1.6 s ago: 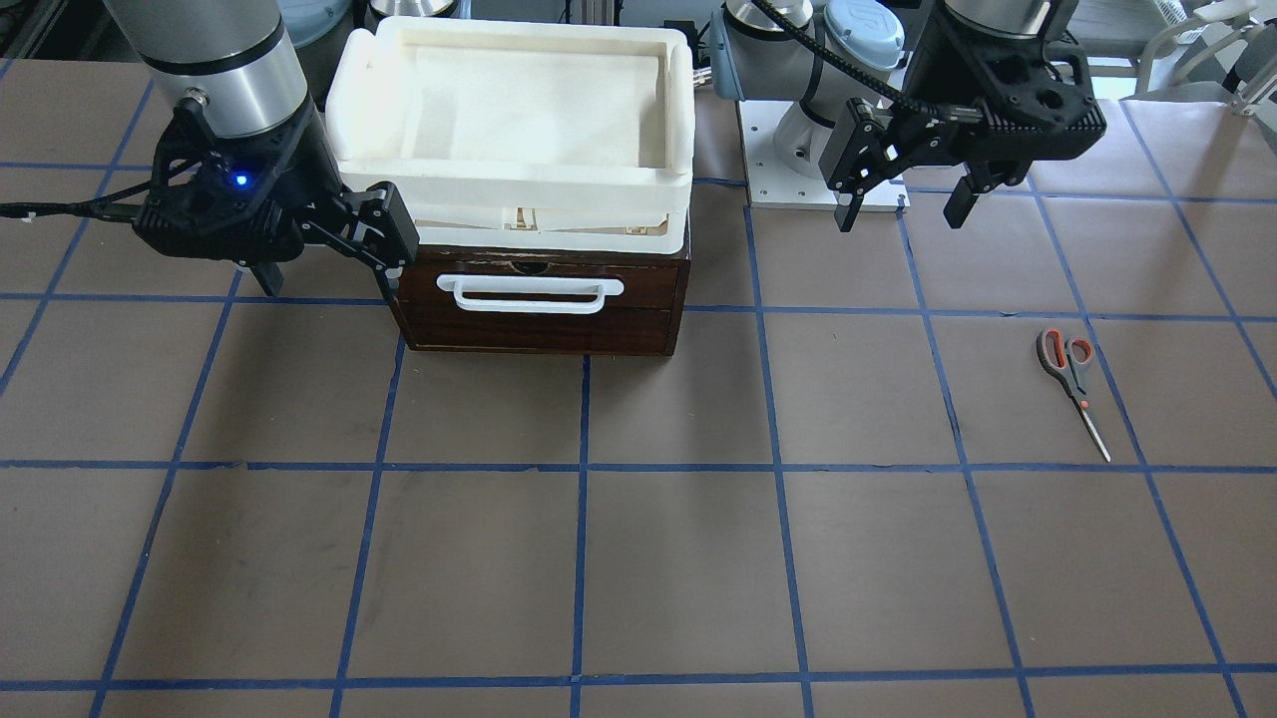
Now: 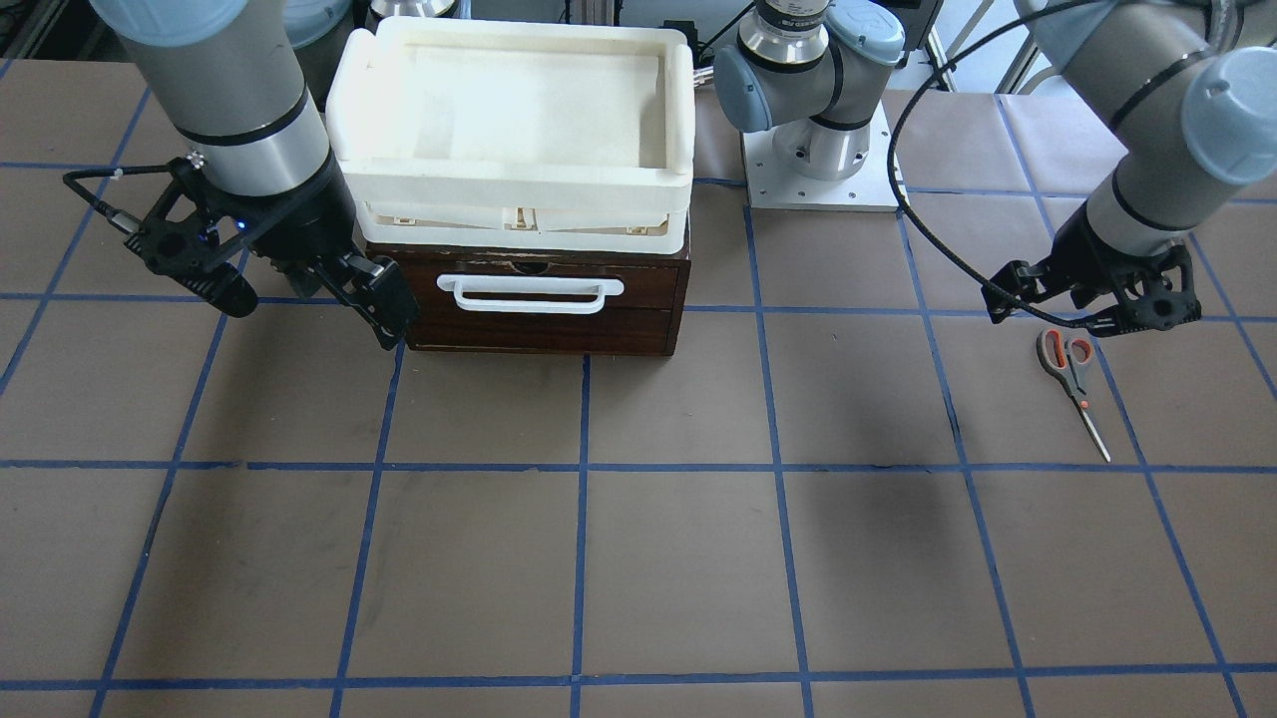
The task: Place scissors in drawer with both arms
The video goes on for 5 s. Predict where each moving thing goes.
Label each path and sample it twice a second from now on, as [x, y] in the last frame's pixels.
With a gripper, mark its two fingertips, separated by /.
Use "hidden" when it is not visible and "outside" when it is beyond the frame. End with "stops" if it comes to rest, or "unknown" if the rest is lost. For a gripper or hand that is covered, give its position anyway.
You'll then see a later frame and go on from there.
orange and grey scissors: [1072, 379] [1072, 379] [1072, 379] [1072, 379] [1072, 379] [1072, 379] [1072, 379] [1075, 379] [1077, 379] [1084, 378] [1103, 376]
robot's left gripper: [1070, 302]/[993, 316] [1112, 340]/[1044, 349] [1130, 367]/[1068, 374] [1117, 391]/[1058, 397] [1107, 392]/[1051, 396] [1101, 389]/[1051, 392] [1095, 391]/[1049, 393] [1084, 392]/[1056, 394] [1084, 392]/[1062, 394] [1090, 391]/[1072, 392] [1109, 391]/[1090, 391]
robot's right gripper: [397, 345]/[322, 298] [483, 383]/[443, 312] [528, 395]/[508, 320] [541, 386]/[528, 310] [540, 373]/[529, 297] [539, 373]/[529, 298] [538, 376]/[528, 301] [536, 379]/[527, 305] [540, 378]/[530, 304] [543, 375]/[534, 302] [546, 384]/[534, 312]

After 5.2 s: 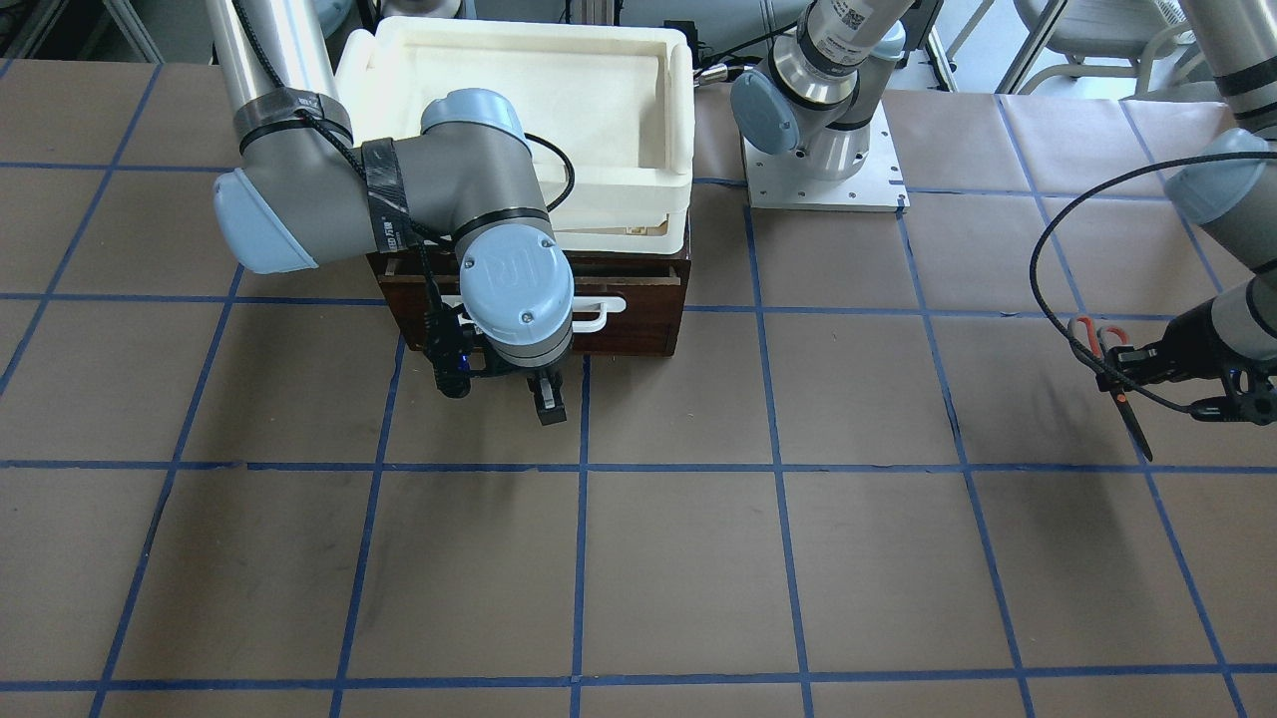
orange and grey scissors: [1111, 375] [1038, 355] [964, 335] [901, 316] [886, 301] [871, 286] stops
wooden drawer with white handle: [533, 291] [531, 298] [530, 305] [528, 313] [526, 321] [523, 328] [521, 337] [521, 340] [520, 343] stops
robot's left gripper: [1119, 385]/[1099, 386] [1119, 360]/[1096, 360] [1025, 329]/[997, 329] [901, 293]/[870, 290] [879, 273]/[849, 270] [877, 268]/[847, 265] stops
robot's right gripper: [549, 396]/[535, 325] [548, 419]/[527, 347] [551, 445]/[527, 372] [553, 460]/[528, 386] [554, 476]/[528, 402] [541, 488]/[513, 413] [541, 505]/[512, 430] [546, 511]/[515, 436] [542, 515]/[509, 440] stops

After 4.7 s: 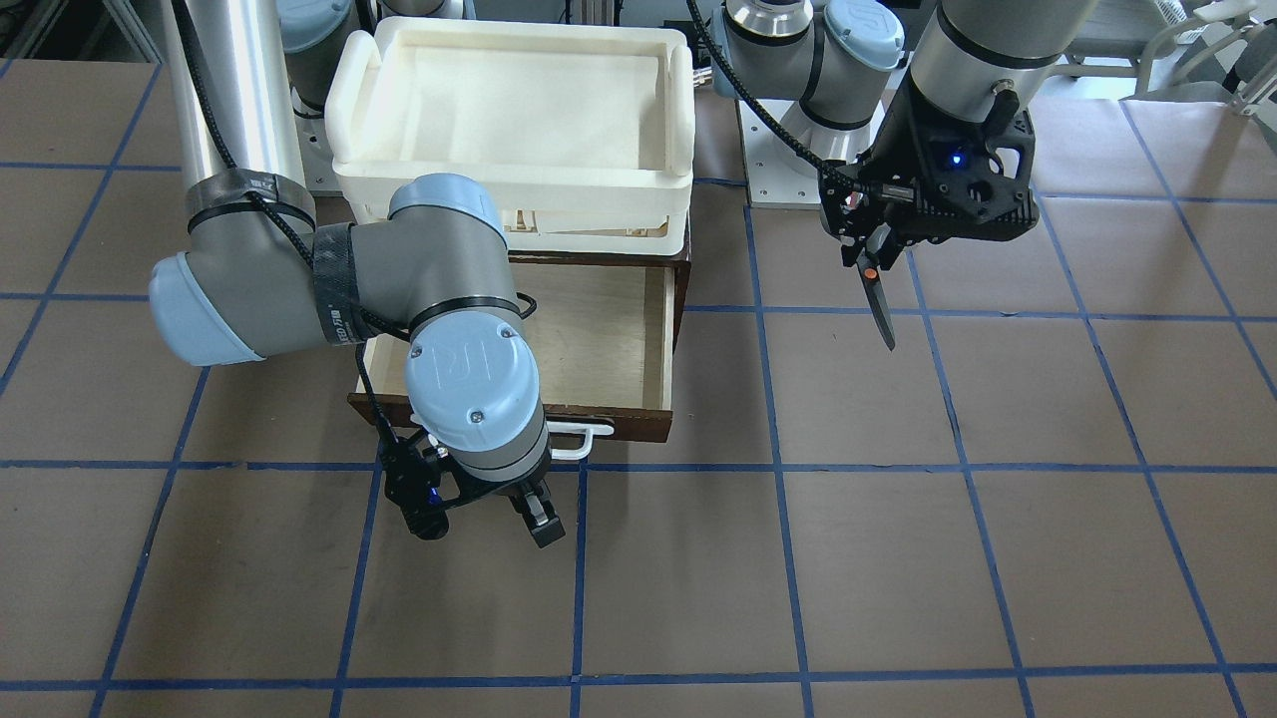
orange and grey scissors: [872, 283] [872, 283] [872, 283] [865, 280] [842, 277] [805, 282] [768, 286] [704, 297] [634, 310] [564, 323] [541, 321]
robot's left gripper: [878, 264]/[848, 261] [879, 262]/[849, 260] [880, 262]/[850, 259] [876, 266]/[846, 261] [865, 271]/[839, 256] [824, 293]/[808, 270] [756, 296]/[748, 272] [632, 309]/[631, 286] [548, 323]/[549, 301] [522, 333]/[525, 310] [514, 330]/[516, 307]
robot's right gripper: [540, 518]/[506, 445] [543, 521]/[507, 448] [543, 506]/[505, 432] [484, 466]/[422, 400] [369, 458]/[278, 412] [333, 456]/[229, 427] [321, 436]/[207, 420] [331, 364]/[217, 359] [353, 333]/[243, 335] [334, 335]/[225, 338] [327, 336]/[219, 338]

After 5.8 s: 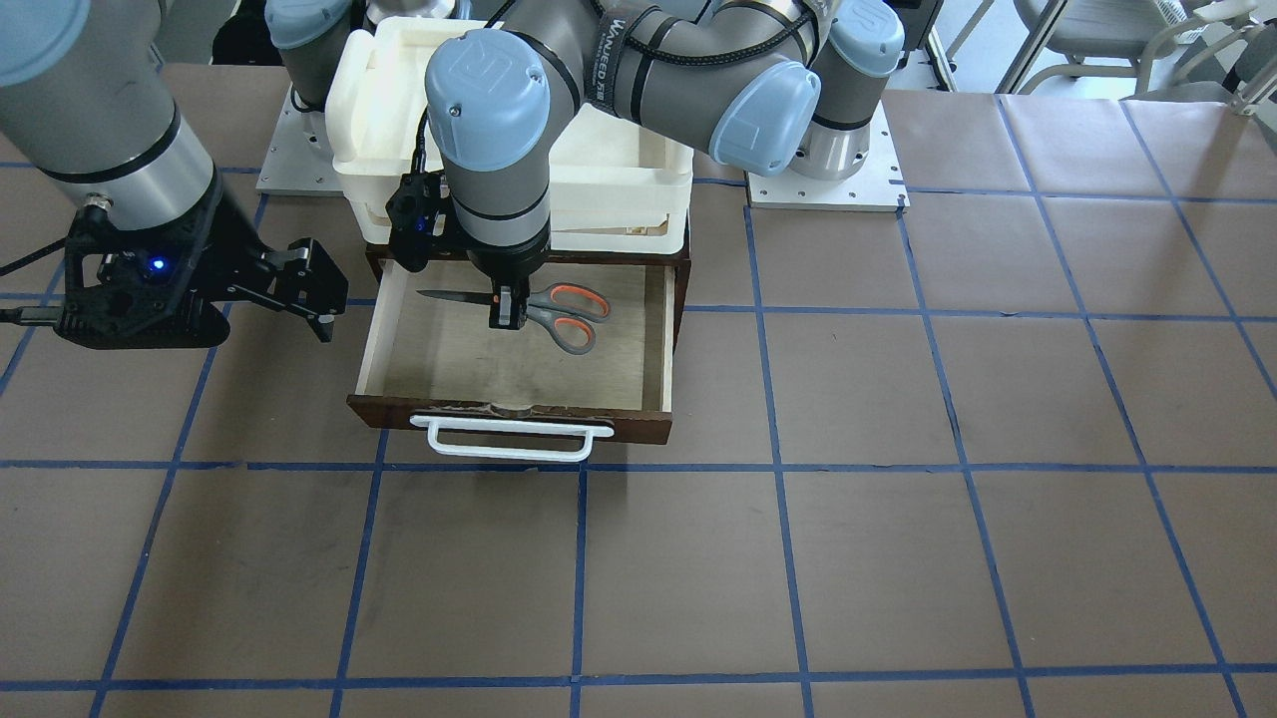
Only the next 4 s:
orange and grey scissors: [537, 309] [538, 329] stops
robot's left gripper: [517, 317]/[520, 293] [513, 331]/[519, 269] [530, 330]/[525, 259] [604, 322]/[551, 255] [749, 265]/[646, 241] [850, 248]/[742, 240] [897, 223]/[796, 225] stops
robot's right gripper: [326, 336]/[218, 338] [325, 336]/[217, 338] [325, 334]/[216, 336] [331, 322]/[222, 324] [325, 327]/[217, 328] [327, 323]/[219, 319] [327, 319]/[220, 311] [327, 319]/[220, 311] [323, 310]/[215, 302]

